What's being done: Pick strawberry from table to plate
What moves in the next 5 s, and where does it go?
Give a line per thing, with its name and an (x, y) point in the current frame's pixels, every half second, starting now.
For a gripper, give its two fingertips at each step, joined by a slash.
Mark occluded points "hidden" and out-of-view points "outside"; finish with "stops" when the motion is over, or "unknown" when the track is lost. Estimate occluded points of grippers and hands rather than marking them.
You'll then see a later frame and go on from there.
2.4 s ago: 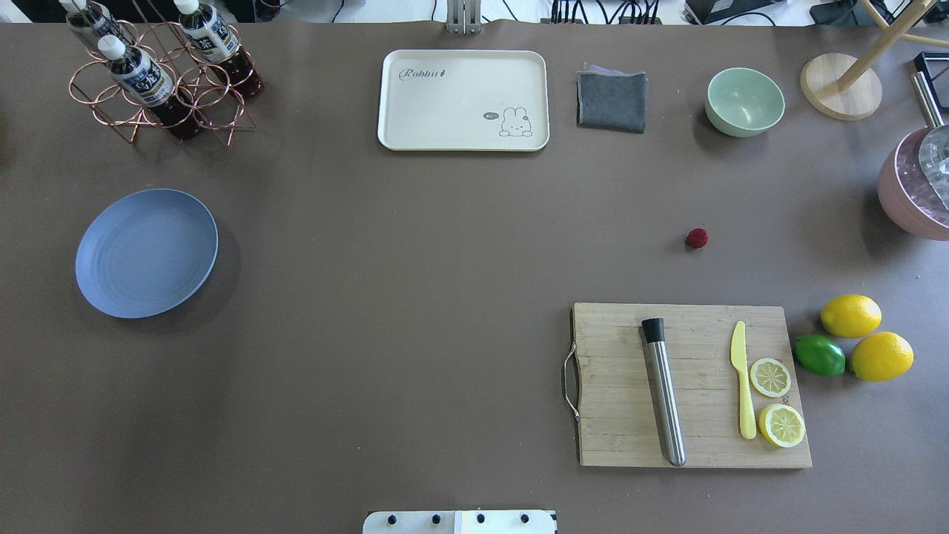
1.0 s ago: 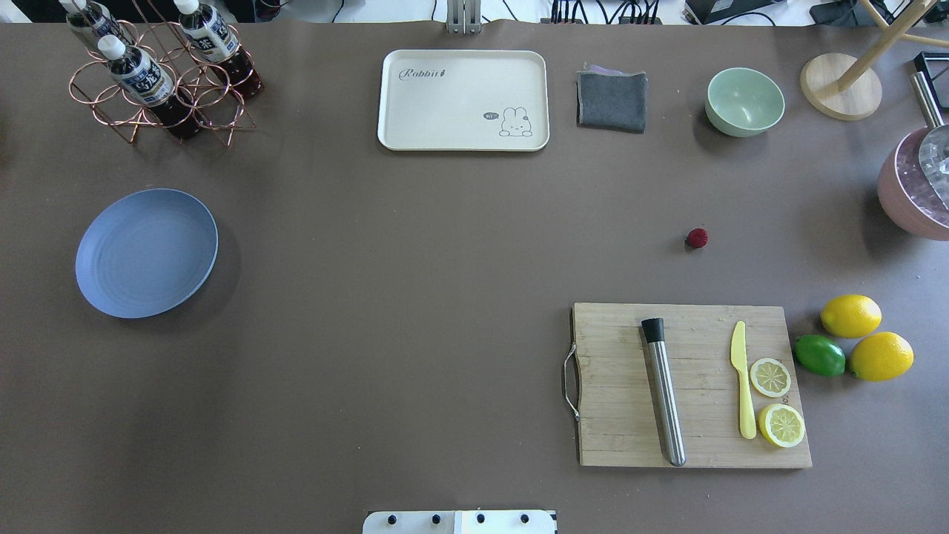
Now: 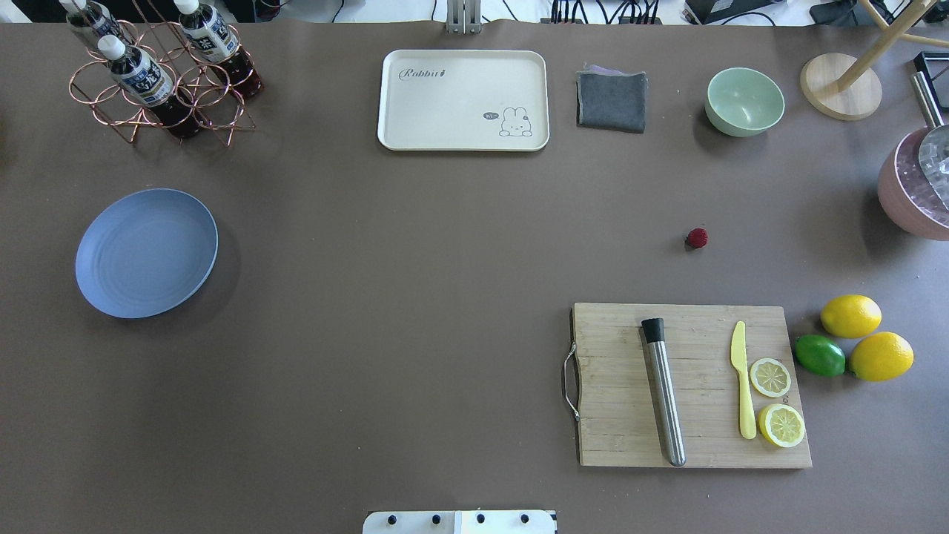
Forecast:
blue round plate: (147, 252) (147, 252) (147, 252) (147, 252) (147, 252) (147, 252) (152, 266) (168, 258) (215, 231) (297, 241) (384, 282)
robot's left gripper: outside outside outside/(44, 214) (32, 241)/(74, 252) (60, 251)/(101, 262) (74, 250)/(108, 259) (97, 252)/(103, 254) (112, 243)/(114, 244) (155, 216)/(157, 216) (234, 240)/(236, 239) (332, 287)/(335, 287)
robot's right gripper: outside outside (875, 183)/(929, 190) (842, 186)/(895, 193) (831, 185)/(885, 195) (831, 185)/(885, 195) (831, 185)/(885, 194) (830, 185)/(885, 194) (815, 187)/(869, 195) (768, 193)/(822, 201) (721, 209)/(775, 216)

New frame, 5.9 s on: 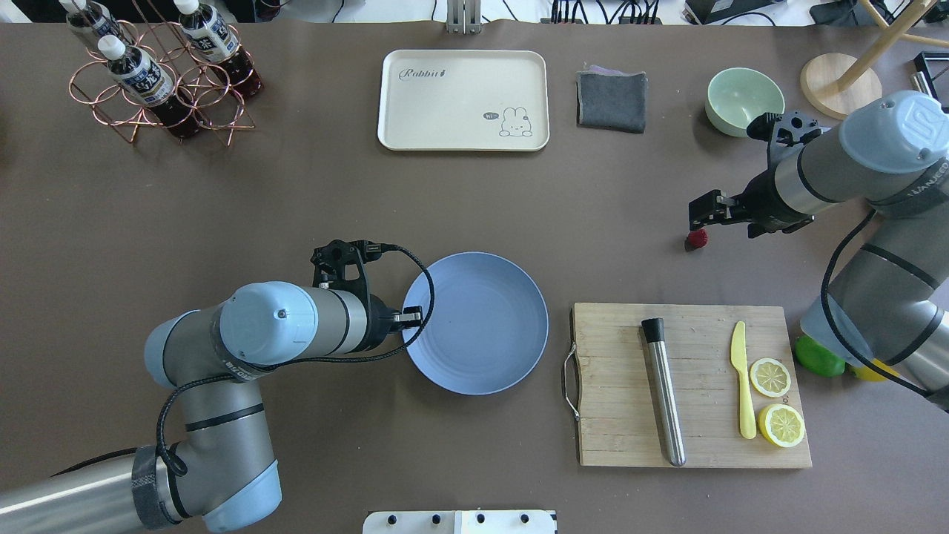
red strawberry: (697, 237) (697, 237) (697, 237) (697, 237) (696, 233) (690, 216) (667, 215) (585, 254) (525, 294) hidden hidden
robot's left gripper: (406, 321)/(408, 320) (399, 320)/(414, 318) (375, 306)/(424, 299) (373, 302)/(423, 295) (371, 299)/(422, 291) (364, 286)/(415, 278) (288, 227)/(339, 231) (221, 182)/(273, 197) (161, 188)/(212, 199) (86, 214)/(137, 228) (62, 214)/(113, 229)
robot's right gripper: (692, 226)/(745, 232) (685, 233)/(739, 238) (677, 236)/(730, 241) (672, 233)/(724, 237) (679, 235)/(710, 237) (681, 217)/(697, 218) (659, 210)/(675, 211) (573, 245)/(590, 247) (507, 302)/(524, 302) (482, 324)/(499, 323) (466, 323)/(483, 322)

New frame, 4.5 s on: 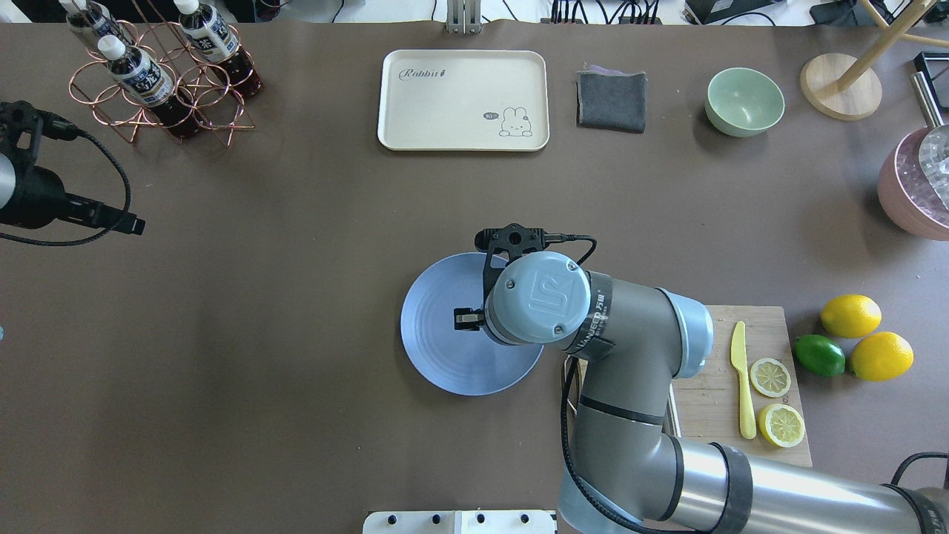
robot's left gripper: (91, 213)/(142, 227) (62, 214)/(114, 230) (60, 214)/(111, 229) (60, 214)/(111, 229) (23, 205)/(75, 222) outside outside outside stops
robot's right gripper: (486, 324)/(502, 323) (467, 323)/(483, 322) (462, 323)/(478, 322) (448, 322)/(492, 320) (460, 302)/(520, 302) (593, 233)/(654, 229) (795, 178)/(855, 168) outside outside outside outside

